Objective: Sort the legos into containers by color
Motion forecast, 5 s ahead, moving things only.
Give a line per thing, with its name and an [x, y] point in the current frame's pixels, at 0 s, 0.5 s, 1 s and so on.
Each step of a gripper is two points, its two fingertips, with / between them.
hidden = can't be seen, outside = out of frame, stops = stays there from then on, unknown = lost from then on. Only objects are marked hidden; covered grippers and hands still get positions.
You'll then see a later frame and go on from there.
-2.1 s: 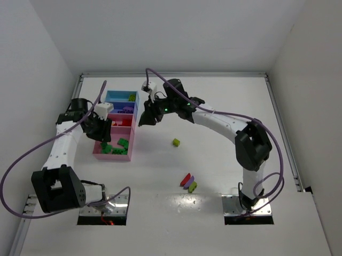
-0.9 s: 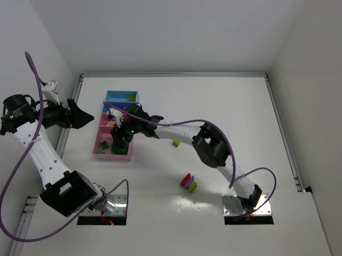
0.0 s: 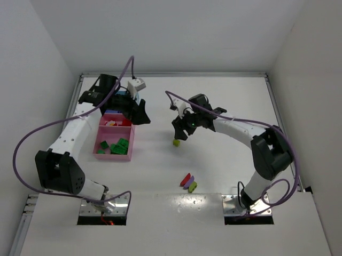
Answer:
square lime lego: [176, 142] [176, 142] hidden hidden [139, 80] [131, 96] hidden hidden [114, 99] stops
robot's left gripper: [141, 111]/[150, 121] [143, 109]/[153, 118] [141, 106]/[151, 115] [118, 102]/[130, 107] [103, 101]/[116, 100] [99, 102]/[111, 100] [100, 103]/[113, 101] [118, 97]/[130, 104] [180, 146]/[178, 163] [191, 174]/[180, 190] [192, 174]/[181, 189]
robot's right gripper: [175, 137]/[181, 129] [176, 139]/[183, 131] [174, 144]/[179, 139] [169, 129]/[171, 127] [136, 82]/[138, 80] [129, 98]/[131, 96] [123, 96]/[128, 93] [139, 89]/[146, 85] [226, 84]/[237, 82] [231, 113]/[240, 114] [233, 115]/[241, 116]

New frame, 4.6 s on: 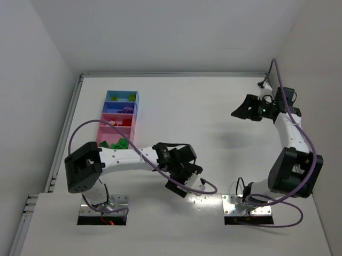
oblong lime lego: hidden [192, 187] [192, 187] [192, 187] [192, 187] [192, 187] [192, 187] [192, 167] hidden hidden hidden
robot's left gripper: [191, 176]/[180, 192] [192, 173]/[181, 189] [189, 172]/[179, 186] [190, 172]/[179, 187] [191, 172]/[180, 187] [192, 173]/[180, 186] [191, 176]/[182, 185] [185, 162]/[182, 175] [174, 136]/[179, 148] [172, 132]/[177, 144] [173, 129]/[179, 140]
robot's right gripper: [232, 114]/[241, 115] [234, 115]/[242, 117] [235, 116]/[242, 119] [234, 118]/[241, 121] [233, 120]/[240, 123] [232, 121]/[239, 124] [232, 122]/[239, 125] [221, 128]/[226, 132] [196, 121]/[197, 125] [189, 127]/[189, 131] [184, 133]/[185, 135]

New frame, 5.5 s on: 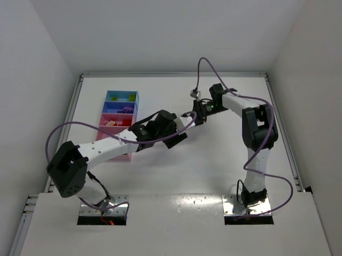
rounded red lego: hidden hidden [154, 106] hidden hidden [119, 123] stops
curved purple lego: hidden [171, 83] [181, 100] [187, 101] [187, 101] [186, 101] [176, 108] [167, 114] [163, 115] [163, 118] [159, 121]
oblong lime lego: hidden [176, 82] [185, 99] [192, 100] [192, 100] [191, 100] [181, 107] [172, 113] [169, 114] [169, 115] [176, 108]
robot's left gripper: [172, 128]/[178, 140] [154, 119]/[163, 129] [144, 102]/[152, 104] [119, 100]/[130, 100] [110, 115]/[122, 114] [112, 122]/[127, 121] [134, 109]/[143, 111] [159, 117]/[161, 120] [163, 118]/[165, 121] [164, 118]/[165, 119] [151, 122]/[152, 123]
robot's right gripper: [185, 125]/[186, 127] [178, 84]/[181, 82] [190, 103]/[193, 103] [191, 102]/[193, 102] [191, 102]/[193, 102] [191, 102]/[193, 102] [185, 107]/[186, 108] [172, 115]/[172, 115] [169, 116]/[168, 116] [168, 117]/[167, 117] [183, 104]/[183, 104]

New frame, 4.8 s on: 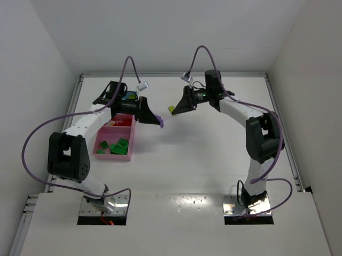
curved purple lego: [159, 121] hidden hidden hidden [123, 108] [123, 108] [123, 108] [123, 108] [123, 108] [123, 108] hidden
oblong lime lego: [173, 110] [182, 105] [190, 101] [187, 100] [174, 97] [148, 96] [137, 87] [130, 89] [123, 96] [119, 99] hidden
robot's left gripper: [159, 121]/[160, 122] [131, 109]/[136, 109] [119, 108]/[125, 108] [116, 106]/[131, 107] [112, 89]/[129, 89] [77, 92]/[93, 86] [81, 100]/[96, 94] [82, 104]/[96, 98] [85, 107]/[98, 100] [89, 106]/[103, 100] [120, 105]/[136, 109]
robot's right gripper: [173, 112]/[173, 113] [188, 101]/[189, 101] [188, 103]/[189, 103] [188, 104]/[189, 104] [169, 94]/[172, 92] [149, 101]/[152, 99] [135, 88]/[139, 86] [125, 94]/[129, 92] [127, 93]/[131, 91] [124, 94]/[136, 88] [163, 69]/[178, 60]

